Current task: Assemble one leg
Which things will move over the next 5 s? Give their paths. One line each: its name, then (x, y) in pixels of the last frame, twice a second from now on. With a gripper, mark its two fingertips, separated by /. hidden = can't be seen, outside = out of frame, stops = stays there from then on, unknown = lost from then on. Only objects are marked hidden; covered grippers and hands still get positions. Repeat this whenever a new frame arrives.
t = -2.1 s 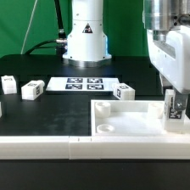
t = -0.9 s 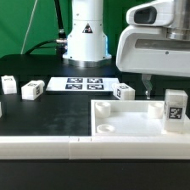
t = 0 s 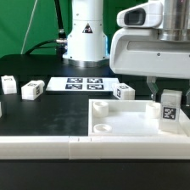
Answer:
gripper: (162, 102)/(180, 104) (161, 101)/(174, 106) (166, 101)/(168, 107) (165, 98)/(172, 110) (159, 99)/(188, 110) (158, 100)/outside (153, 102)/outside (164, 102)/(182, 104) (163, 102)/(180, 105) (166, 101)/(176, 107) (170, 101)/(172, 107)

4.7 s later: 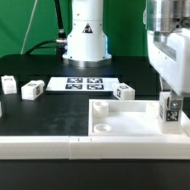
gripper: (169, 101)/(174, 107) (170, 100)/(173, 108) (165, 97)/(188, 109) (157, 99)/outside (153, 102)/outside (159, 103)/(184, 103) (162, 103)/(180, 104) (160, 102)/(175, 106) (164, 100)/(171, 106) (167, 100)/(170, 107) (159, 96)/(180, 110)

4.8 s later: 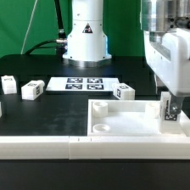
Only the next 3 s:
white tagged table leg: (170, 113) (170, 113) (170, 113) (170, 113) (165, 112) (157, 111) (148, 110)
white square tabletop: (137, 123) (137, 123) (137, 123) (137, 123) (133, 121) (126, 117) (119, 113)
gripper: (162, 97)/(174, 110) (158, 97)/(188, 108) (154, 99)/outside (150, 102)/(188, 102) (160, 102)/(178, 102) (158, 99)/(176, 103) (145, 97)/(159, 103)

